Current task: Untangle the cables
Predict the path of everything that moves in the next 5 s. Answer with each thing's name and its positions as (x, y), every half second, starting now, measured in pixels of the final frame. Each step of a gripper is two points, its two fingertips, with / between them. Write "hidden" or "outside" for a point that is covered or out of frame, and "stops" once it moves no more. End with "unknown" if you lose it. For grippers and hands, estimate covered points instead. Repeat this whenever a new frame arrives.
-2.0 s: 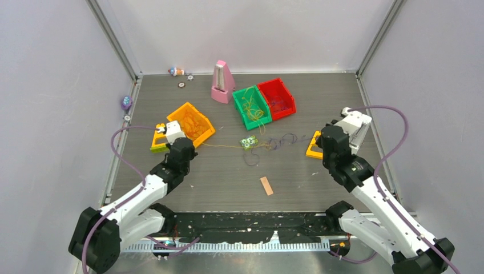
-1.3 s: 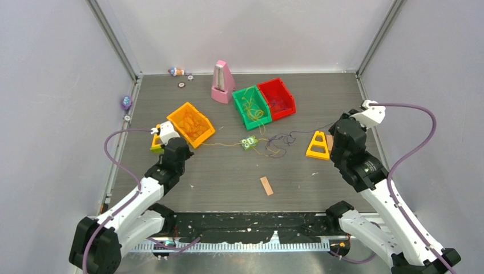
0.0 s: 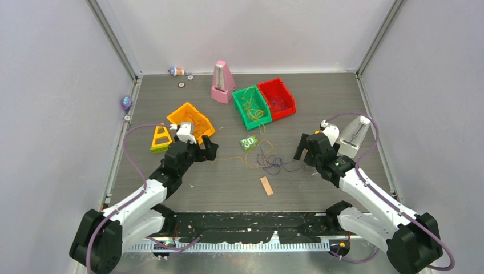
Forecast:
yellow cable: (250, 157) (243, 163) (251, 166) (253, 167) (252, 166) (241, 161) (230, 157) (216, 142) (225, 144) (239, 132) (251, 116)
purple cable: (275, 162) (275, 162) (274, 162) (273, 162) (275, 161) (290, 156) (304, 151) (324, 154) (290, 145) (286, 147) (286, 147)
robot's left gripper: (198, 144)/(217, 144) (217, 140)/(234, 148) (236, 145)/(250, 158) (236, 148)/(251, 161) (234, 149)/(249, 158) (231, 153)/(232, 154) (192, 144)/(192, 144) (196, 142)/(197, 142) (211, 135)/(211, 135) (230, 111)/(230, 111) (245, 82)/(246, 83)
robot's right gripper: (299, 152)/(320, 159) (297, 153)/(316, 163) (298, 163)/(314, 176) (295, 158)/(311, 169) (302, 158)/(303, 159) (308, 154)/(309, 155) (354, 132)/(355, 133) (345, 114)/(346, 114) (307, 107)/(327, 115) (267, 112)/(282, 106) (266, 105)/(280, 99)

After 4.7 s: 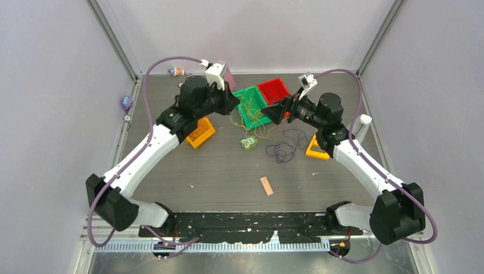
yellow cable: (250, 125) (252, 107) (254, 102) (254, 104) (250, 109) (249, 110) (250, 110) (251, 110) (254, 109) (255, 108) (255, 112)
robot's left gripper: (239, 100)/(240, 101) (243, 74)/(244, 75) (238, 77)/(239, 77) (235, 91)/(236, 91) (232, 85)/(233, 86) (231, 85)/(232, 85) (232, 84)/(233, 84) (239, 85)/(240, 85) (249, 80)/(249, 80) (245, 76)/(246, 76) (246, 88)/(246, 88)
robot's right gripper: (262, 110)/(274, 103) (271, 103)/(286, 99) (273, 105)/(289, 107) (267, 88)/(280, 93) (267, 88)/(277, 91) (265, 92)/(273, 95) (263, 89)/(263, 89) (255, 92)/(255, 92) (263, 86)/(264, 86) (270, 80)/(270, 80) (264, 89)/(265, 89)

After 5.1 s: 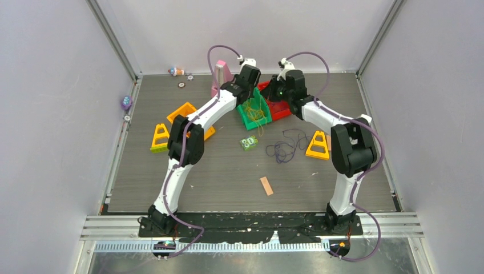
yellow cable: (255, 113) (254, 117) (252, 119) (246, 133) (241, 138) (243, 135) (244, 136) (244, 136) (242, 133) stops
green bin: (252, 107) (252, 107) (253, 109) (247, 123) (243, 129) stops
red bin: (277, 99) (277, 99) (277, 100) (272, 112) (268, 120) stops
small green owl toy: (249, 142) (249, 142) (249, 142) (242, 151) (237, 158) stops
robot's left gripper: (245, 91)/(246, 91) (244, 98)/(247, 98) (236, 95)/(255, 97) (216, 86)/(240, 89) (196, 103)/(220, 105) (194, 111)/(218, 111) (196, 125)/(219, 124) (195, 127)/(218, 126) (195, 127)/(218, 126) (198, 130)/(220, 129) (198, 131)/(220, 130)
robot's right gripper: (261, 93)/(262, 93) (255, 108)/(255, 108) (256, 118)/(256, 118) (246, 135)/(247, 135) (241, 134)/(242, 134) (245, 116)/(246, 116) (240, 124)/(241, 123) (240, 119)/(247, 116) (247, 128)/(261, 123) (250, 155)/(259, 152) (248, 146)/(249, 146)

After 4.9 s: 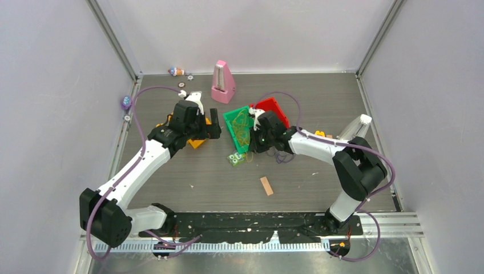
purple cable: (286, 147) (286, 147) (286, 147) (286, 147) (284, 146) (281, 145) (278, 144) (278, 131) (281, 116) (278, 100) (273, 105)
robot's left gripper: (198, 131)/(220, 130) (198, 131)/(220, 130) (199, 135)/(221, 134) (200, 136)/(222, 135) (203, 145)/(223, 145) stops
robot's right gripper: (249, 149)/(250, 149) (244, 129)/(244, 129) (244, 132)/(248, 131) (247, 122)/(267, 116) (278, 145)/(298, 142) (275, 160)/(295, 156) (285, 161)/(287, 160) (287, 138)/(288, 138) (291, 111)/(292, 111) (287, 96)/(289, 96) (279, 100)/(280, 100)

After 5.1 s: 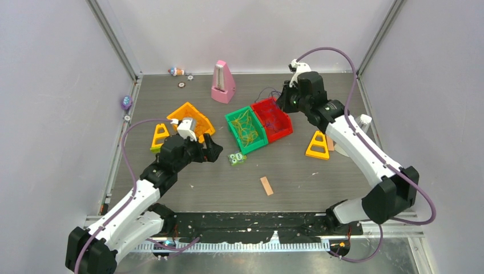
purple cable: (272, 107) (272, 118) stops
robot's left gripper: (204, 145)/(222, 147) (203, 145)/(221, 147) (203, 146)/(221, 147) (201, 146)/(220, 147) (199, 145)/(219, 147) (196, 149)/(216, 150) (184, 152)/(204, 152) (166, 151)/(190, 152) (157, 144)/(180, 145) (155, 135)/(178, 137) (159, 138)/(182, 140)
robot's right gripper: (277, 103)/(278, 103) (272, 122)/(273, 122) (273, 127)/(275, 127) (270, 117)/(288, 115) (276, 119)/(296, 117) (283, 127)/(304, 122) (293, 135)/(316, 130) (312, 140)/(335, 141) (322, 130)/(343, 133) (311, 129)/(332, 128) (310, 130)/(331, 128)

